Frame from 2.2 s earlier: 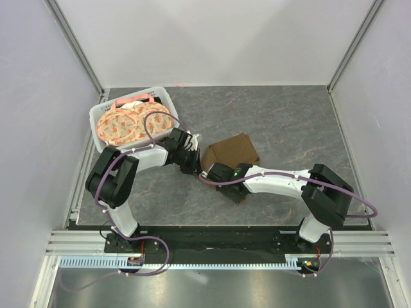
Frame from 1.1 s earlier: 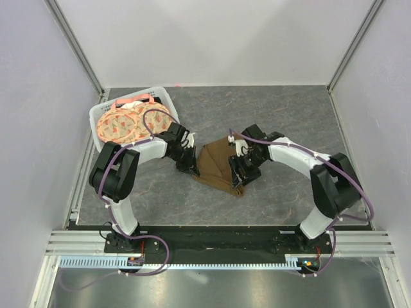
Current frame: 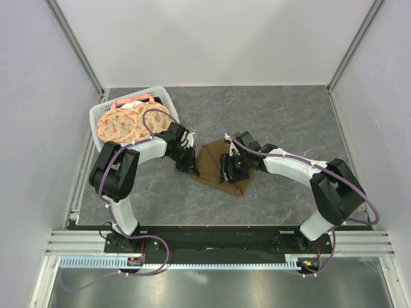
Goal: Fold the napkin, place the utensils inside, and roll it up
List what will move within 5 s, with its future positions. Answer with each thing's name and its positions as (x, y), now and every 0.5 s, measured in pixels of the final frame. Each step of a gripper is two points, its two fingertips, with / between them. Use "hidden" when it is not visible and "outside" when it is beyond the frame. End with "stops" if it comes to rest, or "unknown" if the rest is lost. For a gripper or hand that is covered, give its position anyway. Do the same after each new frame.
robot's right gripper: (219, 183)/(230, 181) (232, 191)/(240, 189) (219, 190)/(230, 186) (224, 194)/(235, 191) (230, 196)/(239, 193) (230, 192)/(240, 189) (216, 182)/(227, 176) (205, 186)/(212, 179) (202, 183)/(211, 173) stops

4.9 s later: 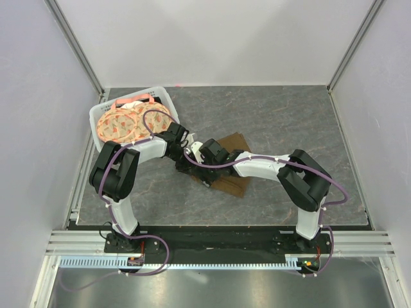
robot's left gripper: (198, 176)/(198, 176) (197, 176)/(197, 176) (197, 175)/(197, 175) (197, 175)/(197, 175) (196, 175)/(196, 175) (192, 174)/(198, 173) (184, 171)/(196, 170) (185, 172)/(194, 171) (194, 173)/(194, 173) (198, 178)/(198, 178) (199, 179)/(199, 179)
robot's right gripper: (202, 182)/(211, 171) (201, 183)/(209, 173) (202, 182)/(206, 177) (202, 183)/(210, 171) (201, 189)/(207, 179) (202, 187)/(206, 179) (202, 187)/(206, 180) (202, 187)/(206, 180) (202, 187)/(206, 180) (201, 192)/(209, 179) (205, 189)/(213, 178)

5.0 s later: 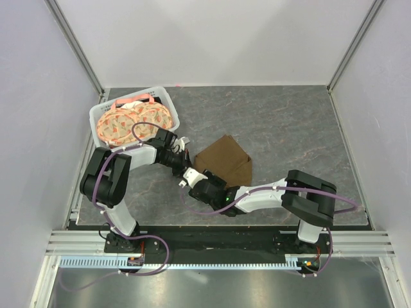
brown cloth napkin: (223, 167) (221, 168) (218, 169) (216, 174) (213, 176) (212, 177) (211, 177) (212, 178) (211, 176) stops
robot's left gripper: (199, 179)/(199, 179) (198, 177)/(198, 177) (185, 175)/(195, 170) (170, 172)/(182, 168) (175, 173)/(184, 172) (182, 173)/(191, 174) (187, 176)/(194, 178) (191, 182)/(194, 183) (192, 184)/(192, 184) stops
robot's right gripper: (204, 190)/(213, 178) (210, 186)/(212, 183) (203, 186)/(204, 185) (202, 190)/(203, 189) (199, 190)/(200, 189) (200, 193)/(200, 192) (201, 194)/(201, 194) (201, 193)/(202, 193) (204, 188)/(208, 187) (226, 168)/(234, 166) (230, 170)/(236, 169)

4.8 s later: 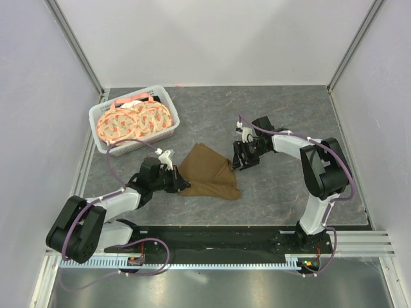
robot's left gripper: (189, 185)/(189, 185) (189, 184)/(189, 184) (185, 183)/(185, 183) (181, 181)/(181, 181) (180, 180)/(180, 180) (180, 180)/(180, 180) (181, 180)/(181, 180) (181, 180)/(181, 180) (181, 180)/(181, 180) (181, 179)/(181, 179) (175, 173)/(185, 171)
robot's right gripper: (231, 170)/(239, 169) (227, 170)/(230, 170) (229, 172)/(229, 172) (231, 172)/(231, 172) (232, 166)/(242, 166) (215, 186)/(224, 173) (217, 198)/(225, 185) (217, 198)/(224, 185) (216, 193)/(219, 187) (216, 193)/(217, 190) (212, 197)/(213, 195)

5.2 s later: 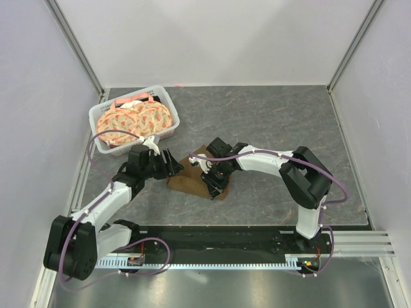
brown cloth napkin: (202, 175) (201, 178) (202, 179) (203, 179) (203, 179) (204, 180) (204, 177) (205, 175) (205, 175) (205, 175) (208, 182)
robot's left gripper: (172, 170)/(183, 167) (165, 180)/(179, 176) (165, 183)/(179, 179) (166, 182)/(180, 178) (168, 182)/(179, 178) (174, 182)/(176, 181) (177, 180)/(177, 180) (177, 180)/(177, 180) (177, 180)/(177, 180) (177, 180)/(179, 179) (163, 179)/(177, 173)
robot's right gripper: (212, 199)/(213, 196) (211, 202)/(212, 200) (212, 202)/(213, 200) (213, 202)/(214, 201) (213, 201)/(214, 201) (212, 201)/(215, 199) (213, 185)/(220, 174) (198, 198)/(203, 183) (197, 196)/(201, 182) (197, 192)/(200, 184) (199, 193)/(200, 189)

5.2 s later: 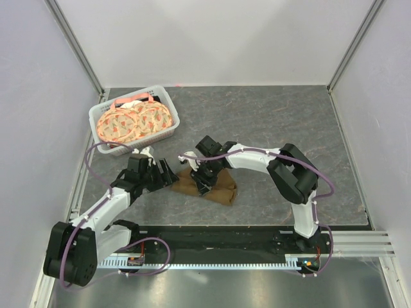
brown cloth napkin: (209, 185) (212, 190) (213, 191) (214, 190) (215, 190) (215, 190) (214, 191) (214, 192) (216, 192) (218, 189) (218, 188)
robot's left gripper: (164, 184)/(178, 178) (174, 184)/(186, 179) (184, 185)/(186, 184) (186, 185)/(186, 185) (186, 185)/(186, 185) (186, 185)/(186, 185) (172, 176)/(183, 172) (173, 178)/(183, 176) (185, 182)/(186, 181) (189, 181)/(189, 181) (189, 180)/(189, 180)
robot's right gripper: (200, 195)/(201, 192) (204, 199)/(205, 199) (206, 199)/(207, 199) (207, 188)/(213, 182) (201, 206)/(207, 189) (204, 200)/(207, 191) (203, 199)/(205, 196) (204, 198)/(205, 198) (207, 199)/(208, 199) (208, 191)/(212, 188) (208, 194)/(216, 179)

